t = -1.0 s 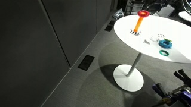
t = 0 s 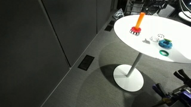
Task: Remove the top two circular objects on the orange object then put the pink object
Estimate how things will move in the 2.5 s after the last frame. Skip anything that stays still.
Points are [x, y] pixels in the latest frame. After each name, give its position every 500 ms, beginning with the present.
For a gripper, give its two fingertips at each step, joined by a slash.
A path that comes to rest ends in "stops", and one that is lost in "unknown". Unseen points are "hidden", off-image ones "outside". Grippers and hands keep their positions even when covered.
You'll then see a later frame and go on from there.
gripper: [157, 14]/[147, 13] [162, 11]/[151, 10] [171, 6]/[158, 6] [182, 5]/[168, 5] outside/[179, 6] outside/[185, 6]

